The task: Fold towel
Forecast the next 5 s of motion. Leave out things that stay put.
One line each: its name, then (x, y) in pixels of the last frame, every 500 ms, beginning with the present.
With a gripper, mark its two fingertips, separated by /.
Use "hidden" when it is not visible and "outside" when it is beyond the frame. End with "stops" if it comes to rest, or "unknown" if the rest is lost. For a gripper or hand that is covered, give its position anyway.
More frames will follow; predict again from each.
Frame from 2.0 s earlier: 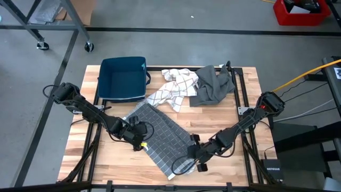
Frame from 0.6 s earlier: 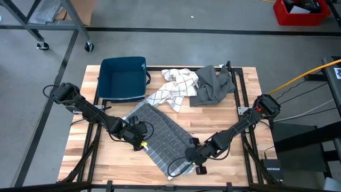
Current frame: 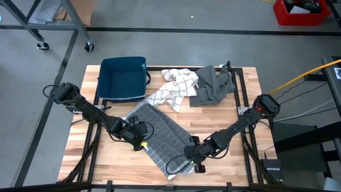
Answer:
grey checked towel: (163, 139) (162, 139) (162, 139) (162, 139) (163, 139) (163, 139) (163, 139) (164, 139) (168, 140) (171, 138) (173, 136)
robot's right gripper: (189, 160)/(188, 158) (185, 153)/(185, 151) (188, 160)/(187, 155) (194, 169)/(193, 163) (194, 164)/(193, 158) (197, 162)/(196, 155) (196, 158)/(195, 152) (196, 156)/(196, 154) (204, 149)/(204, 149) (208, 141)/(208, 141) (211, 134)/(211, 134)

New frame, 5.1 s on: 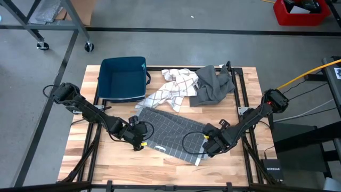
grey checked towel: (173, 136) (173, 136) (173, 136) (173, 136) (173, 136) (173, 136) (170, 136) (159, 138) (157, 138) stops
robot's left gripper: (145, 132)/(146, 136) (145, 132)/(146, 136) (145, 132)/(146, 136) (147, 131)/(148, 135) (150, 132)/(151, 136) (158, 139)/(159, 142) (156, 137)/(158, 140) (146, 132)/(148, 136) (145, 138)/(146, 142) (151, 146)/(151, 150) (151, 146)/(152, 150)
robot's right gripper: (211, 134)/(211, 134) (207, 141)/(210, 136) (209, 147)/(212, 143) (206, 150)/(210, 145) (211, 148)/(215, 143) (213, 136)/(216, 131) (205, 141)/(209, 137) (187, 158)/(190, 155) (184, 153)/(186, 148) (188, 156)/(188, 150) (186, 164)/(187, 158)

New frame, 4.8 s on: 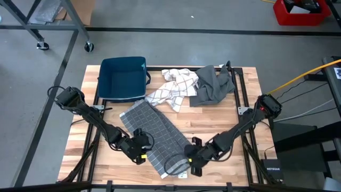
grey checked towel: (157, 138) (157, 138) (157, 138) (157, 138) (163, 141) (166, 142) (170, 144) (173, 145) stops
robot's right gripper: (186, 164)/(187, 157) (186, 168)/(187, 161) (184, 161)/(186, 155) (186, 158)/(186, 158) (194, 158)/(195, 158) (194, 154)/(194, 154) (206, 154)/(206, 154) (209, 155)/(209, 155) (212, 156)/(212, 156) (209, 159)/(214, 156) (213, 163)/(220, 159)

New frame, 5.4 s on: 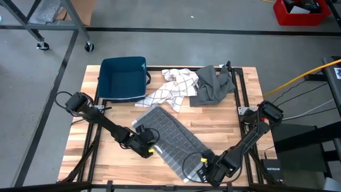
grey checked towel: (173, 144) (166, 143) (160, 142) (160, 142) (160, 142) (160, 142) (160, 142) (160, 142) (159, 142) (161, 145) (156, 150)
robot's left gripper: (152, 139)/(153, 142) (142, 135)/(143, 139) (151, 152)/(150, 157) (155, 169)/(153, 174) (157, 168)/(155, 172) (162, 159)/(159, 168) (162, 162)/(158, 171) (162, 163)/(158, 171) (163, 161)/(159, 169) (159, 168)/(159, 168) (160, 179)/(160, 180)
robot's right gripper: (203, 172)/(208, 168) (190, 174)/(194, 171) (195, 173)/(197, 166) (204, 160)/(202, 153) (199, 162)/(195, 156) (199, 163)/(194, 157) (195, 163)/(190, 159) (196, 162)/(191, 158) (193, 165)/(188, 160) (187, 173)/(187, 172) (180, 180)/(180, 180)

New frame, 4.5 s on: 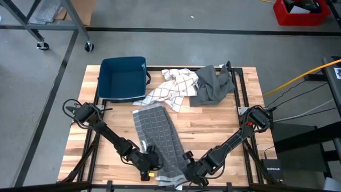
grey checked towel: (161, 145) (156, 150) (149, 153) (150, 151) (153, 150) (157, 147) stops
robot's left gripper: (159, 168)/(159, 168) (160, 179)/(160, 180) (157, 183)/(157, 183) (163, 174)/(163, 174) (166, 163)/(166, 168) (173, 139)/(176, 144) (175, 136)/(176, 141) (172, 134)/(171, 140) (168, 133)/(167, 138) stops
robot's right gripper: (187, 173)/(187, 172) (180, 180)/(180, 180) (169, 174)/(169, 174) (166, 168)/(166, 168) (179, 158)/(179, 158) (190, 137)/(190, 137) (191, 138)/(192, 136) (189, 141)/(194, 133) (196, 140)/(202, 132) (188, 149)/(193, 142) (191, 149)/(197, 143)

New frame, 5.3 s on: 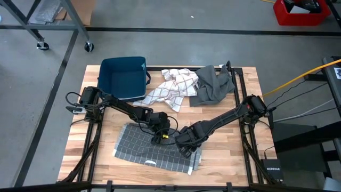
grey checked towel: (158, 148) (160, 147) (161, 141) (161, 133) (160, 129) (160, 129) (158, 129) (161, 137) (165, 144) (168, 141) (170, 138)
robot's left gripper: (167, 134)/(167, 137) (167, 134)/(167, 134) (169, 129)/(169, 129) (167, 119)/(167, 119) (165, 112)/(165, 113) (164, 106)/(165, 109) (156, 108)/(157, 110) (151, 126)/(151, 128) (152, 132)/(152, 134) (143, 131)/(143, 133) (144, 142)/(143, 145)
robot's right gripper: (192, 148)/(194, 146) (197, 144)/(197, 144) (198, 141)/(199, 141) (198, 129)/(198, 129) (193, 116)/(195, 115) (186, 123)/(193, 119) (174, 136)/(179, 133) (184, 136)/(188, 133) (190, 141)/(194, 136) (177, 147)/(180, 143) (179, 145)/(183, 141)

